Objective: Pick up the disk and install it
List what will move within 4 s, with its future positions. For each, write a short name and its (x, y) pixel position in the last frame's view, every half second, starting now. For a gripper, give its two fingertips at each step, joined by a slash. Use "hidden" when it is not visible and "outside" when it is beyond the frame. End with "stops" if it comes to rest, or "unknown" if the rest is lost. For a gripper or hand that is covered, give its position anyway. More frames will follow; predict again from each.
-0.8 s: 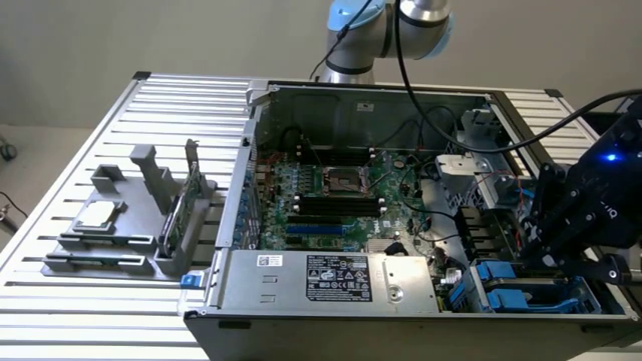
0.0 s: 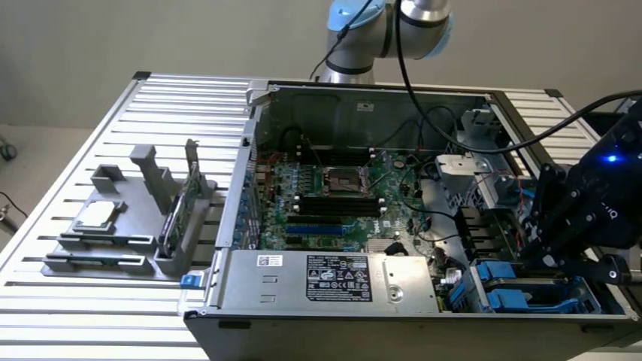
gripper: (531, 270)/(528, 264) (530, 270)/(528, 264) (530, 272)/(527, 266) (530, 276)/(528, 270) (530, 278)/(527, 270) (532, 278)/(527, 264) (524, 275)/(519, 262) (521, 268)/(515, 255) (519, 259)/(518, 256)

